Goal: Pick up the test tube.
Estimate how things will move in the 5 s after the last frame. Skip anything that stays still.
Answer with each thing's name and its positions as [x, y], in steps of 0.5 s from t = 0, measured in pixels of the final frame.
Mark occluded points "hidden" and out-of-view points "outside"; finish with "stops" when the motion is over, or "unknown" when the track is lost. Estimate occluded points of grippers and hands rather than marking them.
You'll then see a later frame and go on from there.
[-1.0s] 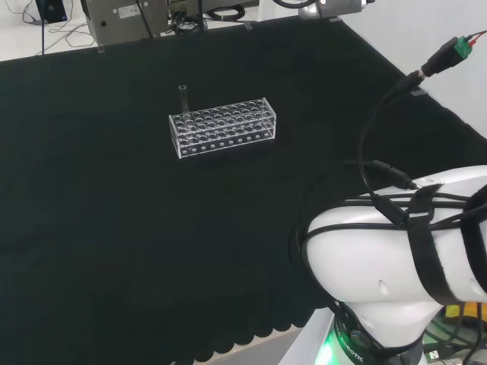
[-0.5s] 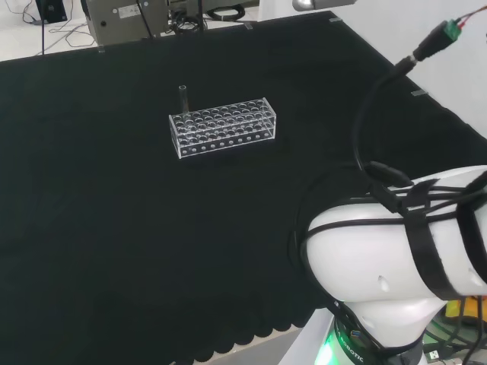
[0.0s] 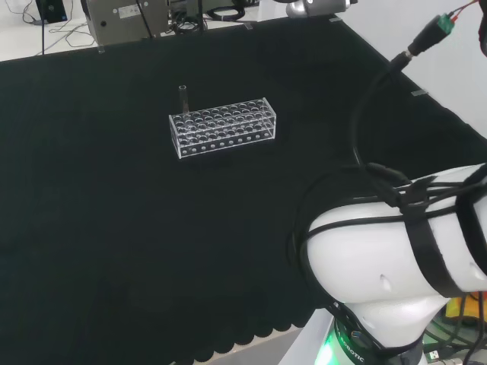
robot's hand: outside outside outside [192, 14] [186, 34] [180, 60] [175, 76] [177, 85] [181, 93] stops

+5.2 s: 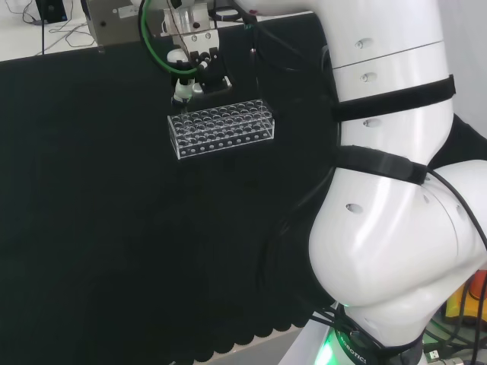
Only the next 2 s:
clear test tube: [184, 109] [184, 108] [184, 107] [184, 103] [185, 93]
robot's hand: [179, 97] [178, 97] [177, 89] [179, 86] [179, 75]

